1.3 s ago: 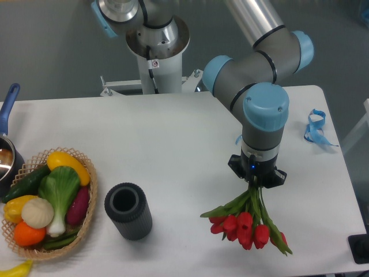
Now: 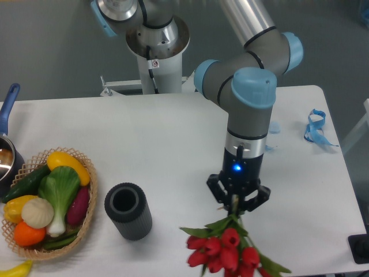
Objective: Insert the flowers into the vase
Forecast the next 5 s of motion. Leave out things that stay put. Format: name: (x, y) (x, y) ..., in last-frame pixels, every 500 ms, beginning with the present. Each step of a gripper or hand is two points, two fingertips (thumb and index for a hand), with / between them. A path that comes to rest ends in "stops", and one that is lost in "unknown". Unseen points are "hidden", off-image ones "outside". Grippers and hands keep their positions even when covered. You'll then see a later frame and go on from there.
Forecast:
red tulip bouquet: (232, 245) (194, 220) (157, 196) (130, 186) (109, 194) (92, 203) (84, 198) (86, 195) (101, 196) (116, 203) (116, 203)
gripper: (236, 220)/(234, 219) (188, 217)/(186, 216) (147, 195)/(145, 192) (133, 184)/(131, 181) (114, 198)/(112, 195) (104, 208)/(102, 205) (100, 201)/(98, 198) (104, 202)/(102, 198) (117, 202)/(113, 196) (137, 208)/(124, 188) (152, 201)/(130, 171)

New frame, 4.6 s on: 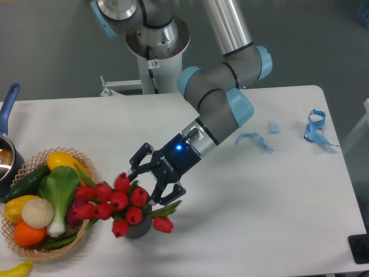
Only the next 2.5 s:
red tulip bouquet: (119, 205) (115, 203) (111, 201) (109, 200) (109, 200) (106, 149)
dark gray ribbed vase: (129, 211) (129, 211) (129, 211) (129, 211) (129, 211) (127, 171)
human hand: outside outside outside outside (146, 232)/(106, 224) (144, 186)/(106, 174)
gripper: (141, 208)/(124, 184) (156, 196)/(133, 168) (178, 188)/(151, 161) (241, 176)/(209, 156) (260, 172)/(228, 158) (265, 167)/(233, 155)

